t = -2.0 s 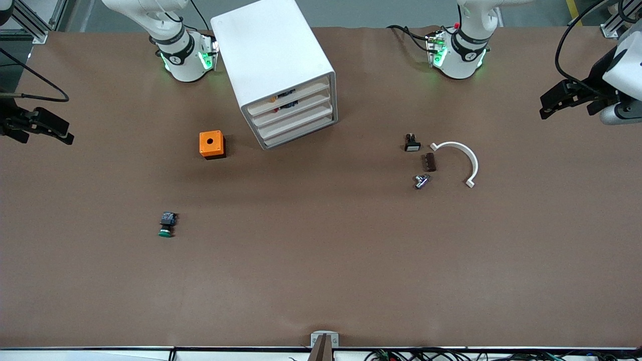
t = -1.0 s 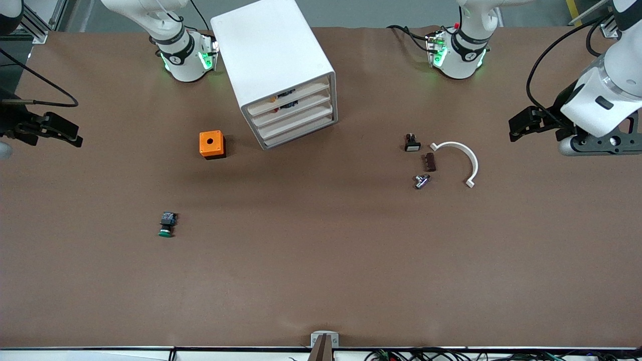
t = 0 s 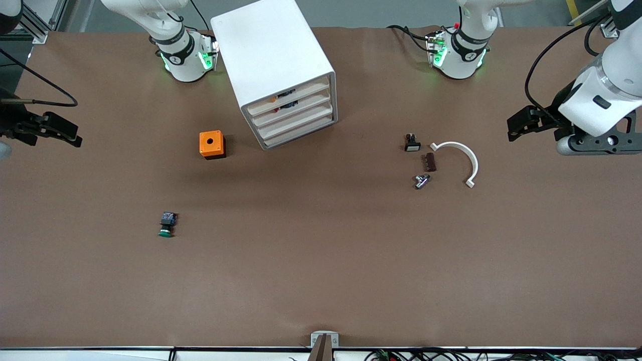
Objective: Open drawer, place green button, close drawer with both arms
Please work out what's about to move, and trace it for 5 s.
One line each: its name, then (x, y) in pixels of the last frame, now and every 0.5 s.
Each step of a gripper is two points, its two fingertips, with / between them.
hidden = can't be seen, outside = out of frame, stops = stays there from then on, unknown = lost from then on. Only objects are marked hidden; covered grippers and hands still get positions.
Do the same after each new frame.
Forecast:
robot's left gripper: (510, 138)/(553, 137) (510, 138)/(553, 137) (510, 138)/(553, 137) (510, 138)/(553, 137) (509, 138)/(552, 137) (507, 137)/(550, 137) (503, 136)/(546, 137) (503, 136)/(546, 136) (500, 135)/(543, 136) (499, 137)/(542, 138) (488, 160)/(526, 160)
robot's right gripper: (37, 142)/(79, 143) (39, 142)/(81, 143) (44, 142)/(86, 143) (46, 142)/(88, 143) (48, 144)/(90, 144) (72, 160)/(111, 160) (105, 178)/(140, 178) (126, 190)/(159, 194) (140, 209)/(170, 213) (137, 219)/(165, 225) (147, 222)/(173, 226)

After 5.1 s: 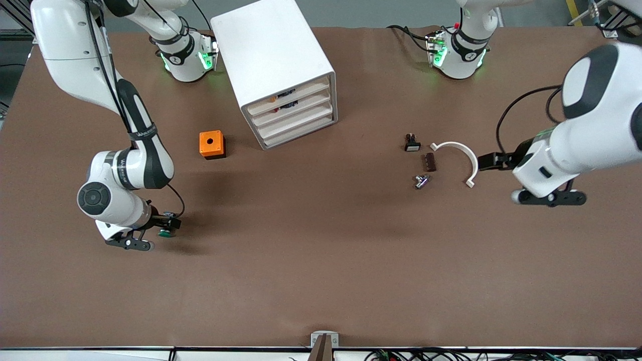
green push button: (167, 225) (167, 225) (167, 225) (166, 225) (166, 225) (156, 233) (166, 225) (181, 211) (200, 193) (228, 178) (257, 165)
white cabinet drawer: (285, 97) (285, 97) (285, 97) (285, 97) (285, 97) (285, 97) (285, 97) (285, 97) (293, 115) (297, 124) (299, 128)
robot's left gripper: (481, 167)/(518, 167) (406, 187)/(437, 178) (352, 178)/(375, 159) (336, 167)/(346, 141) (318, 151)/(320, 126) (307, 139)/(304, 126) (301, 130)/(299, 120) (297, 123)/(296, 119) (305, 138)/(304, 135) (316, 158)/(315, 155) (322, 175)/(318, 159)
robot's right gripper: (147, 221)/(174, 226) (149, 220)/(175, 224) (150, 219)/(176, 223) (157, 219)/(173, 222) (160, 220)/(172, 222) (152, 229)/(164, 231) (159, 220)/(172, 221) (177, 204)/(190, 207) (196, 183)/(209, 188) (231, 162)/(242, 169) (268, 139)/(277, 149)

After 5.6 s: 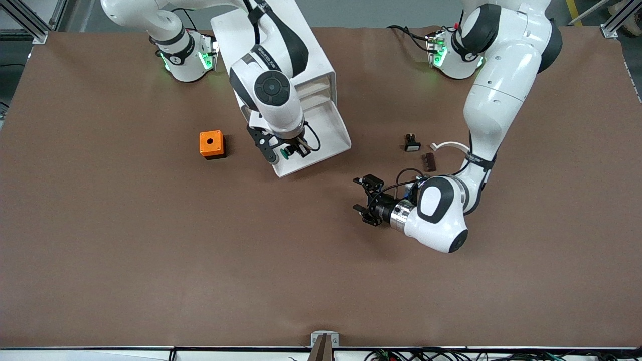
green push button: (294, 148) (297, 149) (301, 149) (303, 149) (303, 149) (303, 149) (303, 149) (303, 149) (303, 149) (298, 140) (292, 127)
white cabinet drawer: (302, 133) (302, 133) (302, 133) (302, 133) (302, 133) (302, 133) (302, 133) (302, 133) (302, 133) (297, 124) (291, 111)
robot's left gripper: (353, 205)/(353, 180) (355, 206)/(360, 179) (359, 206)/(366, 179) (361, 199)/(377, 176) (357, 196)/(377, 176) (346, 190)/(371, 177) (321, 178)/(346, 168) (319, 172)/(344, 163) (317, 166)/(341, 158) (312, 160)/(337, 152) (301, 145)/(326, 138)
robot's right gripper: (294, 141)/(301, 151) (300, 140)/(306, 150) (302, 141)/(307, 151) (305, 142)/(310, 152) (299, 132)/(310, 154) (270, 117)/(283, 146) (223, 105)/(243, 134) (148, 105)/(177, 125) (108, 126)/(139, 135) (65, 129)/(100, 132) (46, 128)/(85, 130)

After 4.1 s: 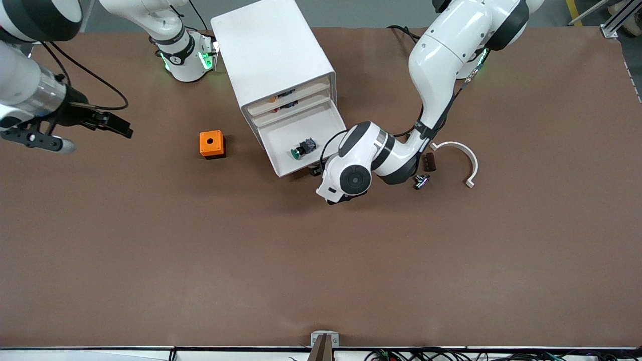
green push button: (303, 149) (297, 136) (291, 125) (289, 118) hidden hidden hidden hidden hidden hidden hidden
white cabinet drawer: (302, 133) (296, 120) (290, 109) (287, 101) stops
robot's left gripper: (316, 165)/(341, 157) (309, 156)/(334, 149) (299, 141)/(323, 135) (295, 133)/(319, 126) (293, 127)/(317, 121) (305, 152)/(329, 142) (349, 193)/(376, 179) (404, 198)/(434, 182) (466, 179)/(500, 164) (524, 166)/(563, 156) (532, 151)/(574, 145)
robot's right gripper: (97, 127)/(129, 134) (57, 129)/(93, 131) (43, 129)/(82, 130) (35, 129)/(76, 129) (17, 125)/(59, 125) (11, 119)/(54, 119) (20, 119)/(63, 118) stops

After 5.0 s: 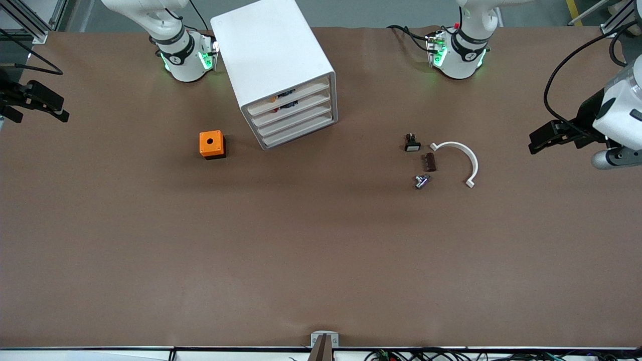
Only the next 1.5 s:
robot's left gripper: (532, 150)/(574, 144) (535, 129)/(578, 124) (535, 119)/(577, 114) (542, 119)/(585, 114)

